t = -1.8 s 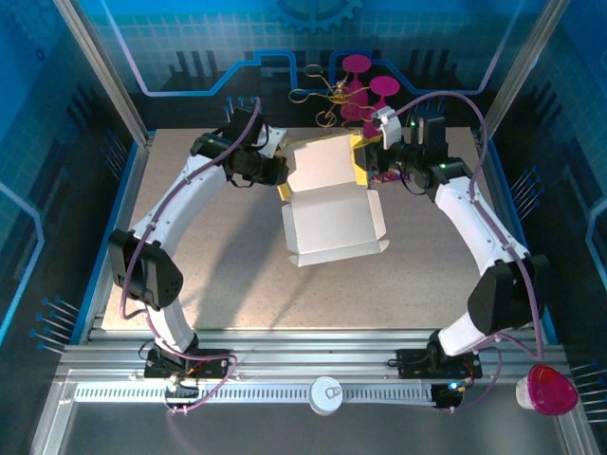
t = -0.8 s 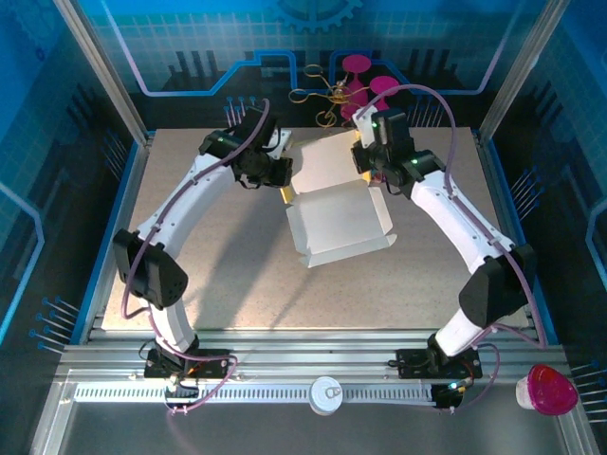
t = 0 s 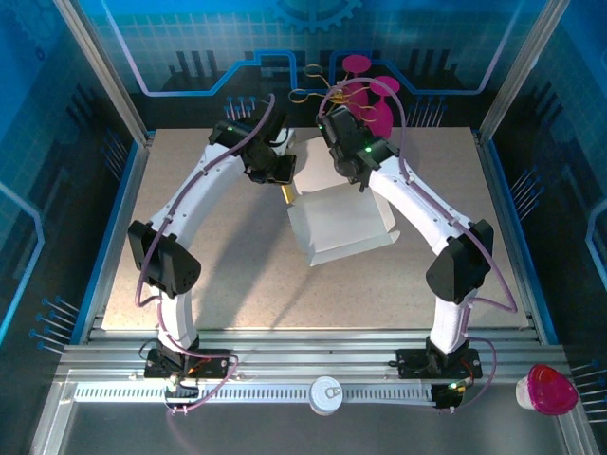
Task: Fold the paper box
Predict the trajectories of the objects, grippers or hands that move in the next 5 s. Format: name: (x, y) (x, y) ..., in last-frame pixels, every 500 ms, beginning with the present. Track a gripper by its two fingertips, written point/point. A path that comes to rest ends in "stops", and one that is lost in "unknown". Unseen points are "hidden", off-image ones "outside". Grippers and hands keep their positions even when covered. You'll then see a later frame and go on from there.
yellow and white paper box: (335, 195) (329, 201) (328, 203) (332, 196) (326, 196) (322, 196) (321, 197) (321, 195) stops
robot's left gripper: (286, 180)/(288, 180) (282, 181)/(284, 181) (283, 181)/(284, 181) (285, 177)/(287, 177) (277, 173)/(278, 173) (271, 179)/(285, 179) (269, 175)/(288, 174) (247, 171)/(256, 169) (268, 171)/(277, 169) (275, 170)/(283, 168) (278, 169)/(281, 169)
robot's right gripper: (360, 144)/(361, 144) (354, 156)/(360, 153) (355, 170)/(363, 166) (365, 159)/(365, 159) (358, 160)/(359, 160) (357, 163)/(358, 163) stops

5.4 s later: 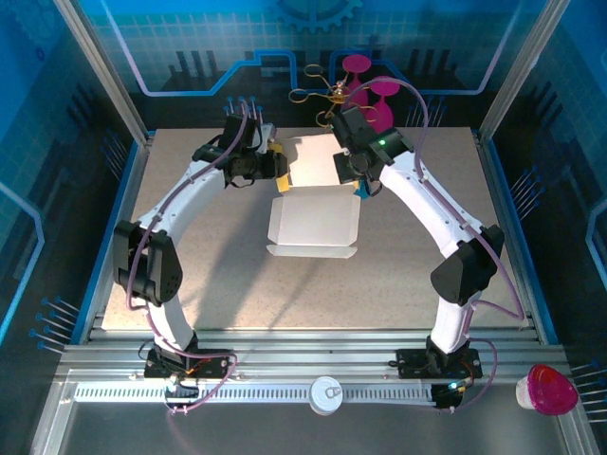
yellow and white paper box: (315, 195) (316, 195) (315, 199) (313, 203) (312, 207) (305, 216) (299, 225) (300, 230) (300, 234) (303, 236) (305, 237)
robot's left gripper: (276, 168)/(285, 168) (278, 168)/(279, 168) (273, 167)/(274, 167) (269, 174)/(269, 174) (260, 173)/(282, 172) (231, 183)/(250, 170) (245, 189)/(258, 172) (254, 192)/(262, 181) (255, 200)/(261, 193) (258, 204)/(261, 200) (258, 207)/(262, 203)
robot's right gripper: (354, 167)/(355, 167) (354, 167)/(355, 167) (352, 166)/(353, 166) (348, 171)/(349, 171) (349, 179)/(350, 178) (345, 195)/(346, 195) (336, 195)/(336, 195) (334, 201)/(335, 200) (333, 205)/(334, 205) (333, 206)/(334, 206) (328, 207)/(335, 204)

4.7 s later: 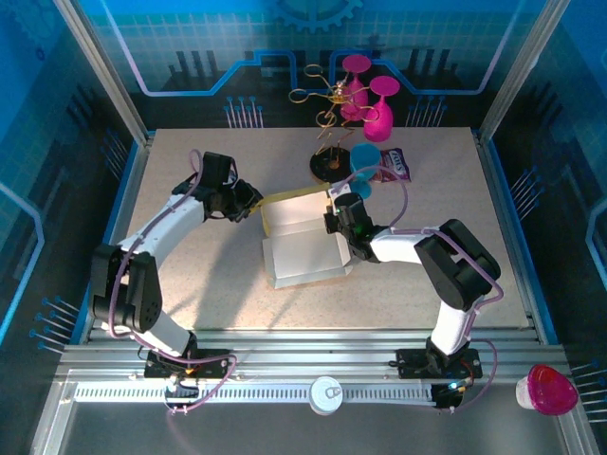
yellow and white paper box: (303, 236) (306, 237) (311, 240) (312, 243) (313, 246) (314, 253) (311, 262) (308, 258) (308, 257) (307, 254) (306, 251)
robot's left gripper: (258, 206)/(261, 202) (260, 207)/(263, 203) (262, 209)/(265, 206) (263, 212)/(266, 209) (266, 212)/(268, 210) (268, 211)/(270, 209) (271, 209)/(272, 208) (272, 207)/(272, 207) (272, 207)/(272, 207) (257, 203)/(269, 193) (254, 208)/(266, 197)
robot's right gripper: (333, 206)/(333, 205) (325, 203)/(337, 200) (336, 196)/(355, 195) (334, 180)/(349, 190) (335, 191)/(348, 202) (339, 196)/(346, 203) (342, 202)/(349, 209) (351, 215)/(364, 220) (344, 228)/(349, 229) (345, 222)/(345, 222) (338, 218)/(339, 217)

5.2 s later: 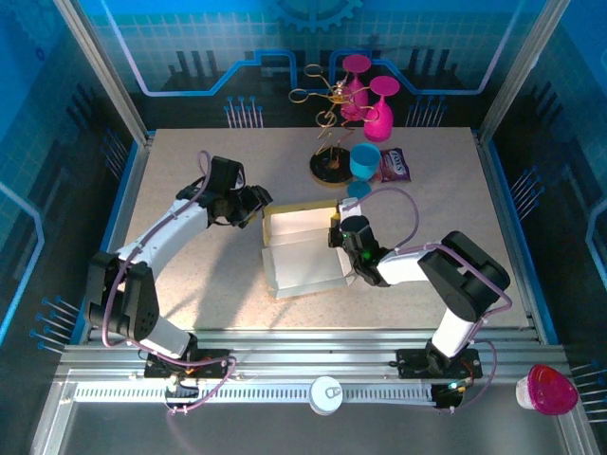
robot's left gripper: (256, 215)/(269, 203) (250, 226)/(264, 209) (253, 225)/(265, 201) (264, 227)/(276, 206) (267, 230)/(278, 214) (269, 233)/(278, 222) stops
robot's right gripper: (336, 217)/(337, 217) (334, 218)/(335, 218) (334, 217)/(335, 217) (335, 217)/(335, 217) (336, 216)/(337, 216) (337, 218)/(338, 218) (331, 224)/(343, 221) (345, 221)/(363, 224) (357, 272)/(368, 283) (350, 279)/(356, 289) (354, 283)/(356, 287)

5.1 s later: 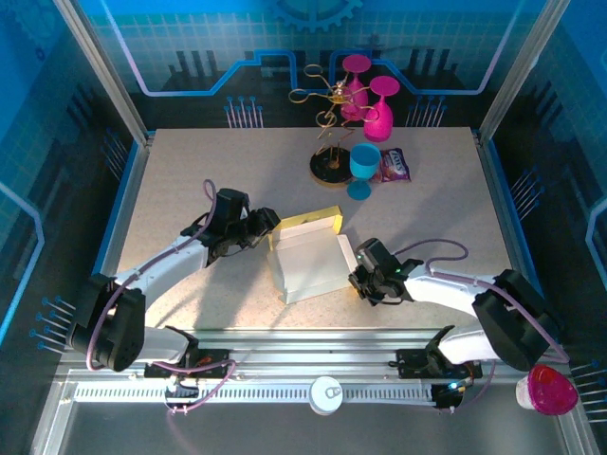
yellow and white paper box: (312, 254) (310, 253) (305, 249) (301, 241) (311, 220) (335, 227) (314, 211) (299, 203) (293, 202) (291, 205) (292, 209)
robot's left gripper: (267, 231)/(277, 222) (266, 230)/(276, 220) (262, 223)/(272, 212) (260, 221)/(270, 210) (243, 233)/(261, 214) (225, 225)/(240, 204) (229, 211)/(237, 195) (247, 182)/(246, 168) (261, 177)/(258, 164) (265, 189)/(262, 175) (268, 195)/(266, 181)
robot's right gripper: (353, 283)/(355, 286) (347, 272)/(354, 284) (338, 263)/(344, 279) (340, 267)/(340, 267) (362, 226)/(362, 226) (377, 198)/(377, 197) (326, 184)/(326, 184) (294, 165)/(294, 165) (284, 167)/(284, 167) (282, 170)/(282, 170) (282, 185)/(282, 185)

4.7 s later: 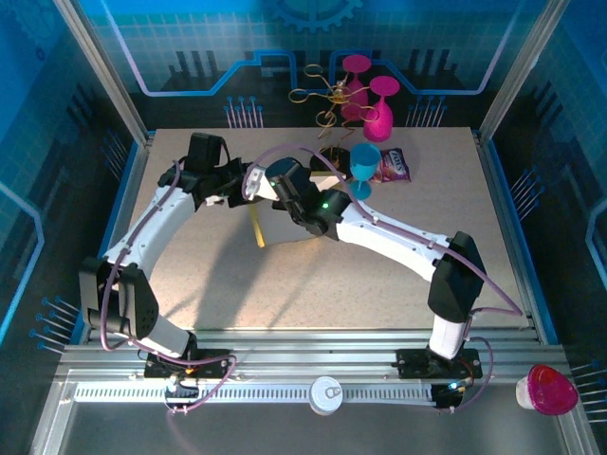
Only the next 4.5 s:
yellow and white paper box: (291, 207) (293, 210) (294, 210) (297, 213) (298, 208) (298, 207) (298, 207) (297, 207) (296, 210) (295, 220)
robot's left gripper: (267, 192)/(264, 178) (270, 197)/(268, 183) (272, 202)/(271, 191) (273, 198)/(273, 197) (270, 191)/(270, 191) (269, 191)/(269, 191) (269, 195)/(269, 194) (269, 195)/(269, 194) (267, 196)/(267, 195) (264, 212)/(265, 207)
robot's right gripper: (282, 174)/(282, 173) (282, 186)/(282, 186) (283, 190)/(283, 190) (283, 194)/(286, 184) (349, 152)/(371, 144) (355, 168)/(369, 174) (339, 178)/(351, 185) (332, 181)/(341, 187) (332, 187)/(337, 190) (326, 200)/(330, 203)

